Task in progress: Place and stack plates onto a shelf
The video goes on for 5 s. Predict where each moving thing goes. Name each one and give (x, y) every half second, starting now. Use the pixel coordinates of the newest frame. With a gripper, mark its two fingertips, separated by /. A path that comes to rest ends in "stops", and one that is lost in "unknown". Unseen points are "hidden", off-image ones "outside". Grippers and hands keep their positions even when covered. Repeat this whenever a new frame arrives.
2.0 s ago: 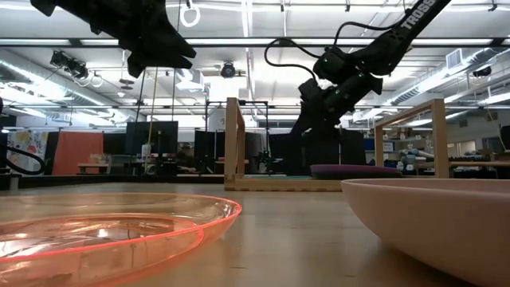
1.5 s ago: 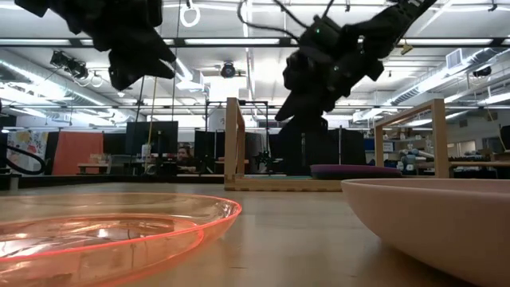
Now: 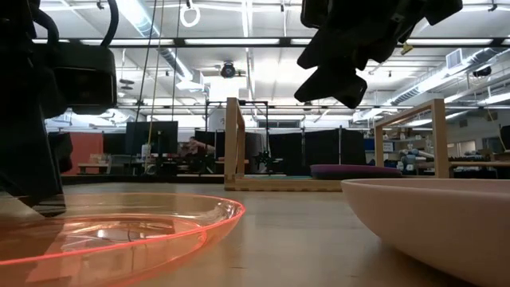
translucent orange plate: (88, 239) (89, 239) (116, 188) (210, 169) (235, 163) (241, 161) (251, 149) (253, 146) (255, 145) (259, 151) (277, 164)
robot's left gripper: (55, 215)/(46, 199) (52, 215)/(50, 211) (109, 170)/(109, 170) (183, 148)/(183, 148) (197, 149)/(197, 149) (200, 148)/(200, 147) (207, 138)/(208, 138) (209, 137)/(209, 136) (209, 137)/(209, 136) (207, 139)/(213, 132) (205, 142)/(213, 131)
robot's right gripper: (301, 69)/(299, 99) (298, 64)/(296, 96) (288, 55)/(287, 87) (273, 71)/(279, 93) (277, 105)/(287, 117) (285, 118)/(294, 127) (288, 119)/(296, 130) (289, 121)/(294, 128) (292, 125)/(293, 126) (291, 125)/(291, 125) (299, 147)/(299, 147)

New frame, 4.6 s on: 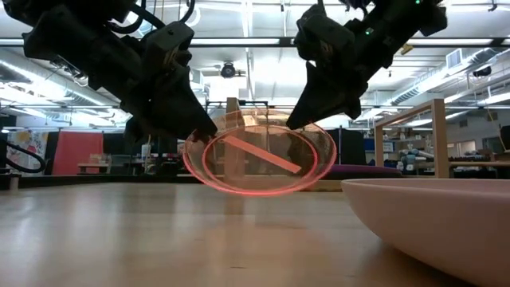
translucent orange plate: (260, 152) (281, 167) (292, 131) (281, 140) (277, 159) (277, 165) (277, 176) stops
robot's right gripper: (290, 127)/(290, 127) (298, 145)/(298, 145) (310, 112)/(310, 112) (300, 127)/(300, 127) (299, 152)/(299, 152) (298, 151)/(299, 152) (296, 149)/(304, 153) (292, 147)/(302, 153) (271, 133)/(277, 144) (324, 78)/(310, 106) (389, 93)/(360, 115)

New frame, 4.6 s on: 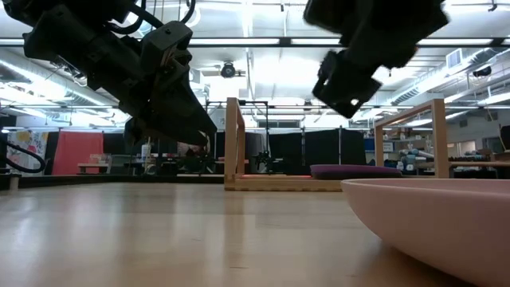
pink plate: (466, 225) (466, 225) (466, 225) (466, 225) (468, 223) (475, 214) (442, 163) (376, 81) (331, 48) (316, 91) (342, 127)
robot's right gripper: (343, 68)/(325, 100) (399, 97)/(367, 119) (440, 167)/(409, 177) (481, 200)/(444, 207) (472, 202)/(449, 206) (455, 201)/(454, 202) (398, 170)/(397, 171) (332, 99)/(332, 100) (313, 57)/(312, 57) (330, 81)/(330, 81) (355, 114)/(356, 114)

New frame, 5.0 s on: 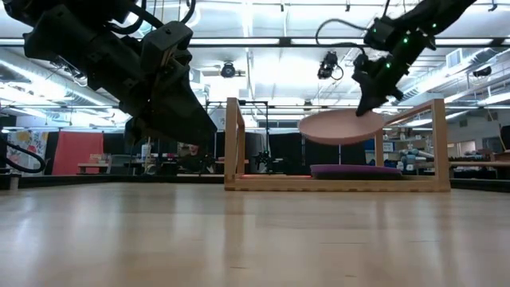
pink plate: (342, 127) (346, 134) (349, 142) (353, 148) (355, 151) (356, 155) (356, 166) stops
robot's left gripper: (204, 142)/(213, 131) (205, 142)/(213, 131) (205, 142)/(213, 131) (205, 142)/(213, 131) (205, 142)/(213, 131) (205, 142)/(213, 131) (205, 142)/(213, 131) (205, 142)/(213, 131) (239, 81)/(244, 67) (228, 35)/(229, 20) (212, 31)/(212, 16)
robot's right gripper: (355, 114)/(356, 114) (361, 131)/(362, 131) (364, 132)/(365, 132) (364, 132)/(365, 132) (361, 132)/(366, 132) (358, 130)/(364, 132) (355, 128)/(361, 129) (344, 124)/(349, 125) (311, 97)/(313, 103) (363, 57)/(352, 75) outside

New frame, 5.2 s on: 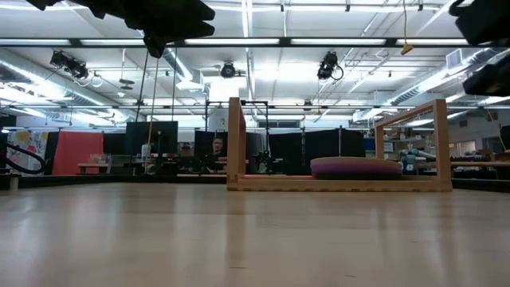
dark green plate: hidden hidden hidden hidden (500, 129) (390, 70) (332, 66) (305, 82) (331, 105) (354, 125) (360, 137)
robot's right gripper: outside outside outside outside outside (374, 99)/(373, 100) (298, 62)/(299, 62) (320, 70)/(320, 70) (348, 93)/(349, 93) (366, 110)/(367, 110) (369, 121)/(369, 121)

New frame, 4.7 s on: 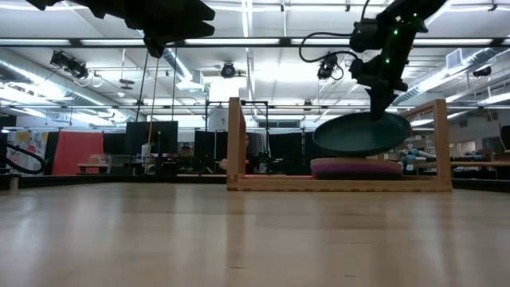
dark green plate: (362, 135) (358, 138) (355, 141) (353, 146) (355, 152) (356, 158) stops
robot's left gripper: (212, 32)/(212, 18) (212, 32)/(212, 18) (212, 32)/(212, 18) (212, 32)/(212, 18) (212, 32)/(212, 18) (215, 25)/(215, 11) outside outside outside (128, 29)/(124, 20) (129, 49)/(125, 42)
robot's right gripper: (373, 119)/(373, 119) (369, 123)/(369, 123) (368, 123)/(369, 123) (367, 123)/(370, 123) (364, 122)/(369, 123) (318, 94)/(320, 97) (300, 64)/(300, 64) (337, 8)/(337, 10) outside (425, 15)/(424, 17) (428, 25)/(426, 27)

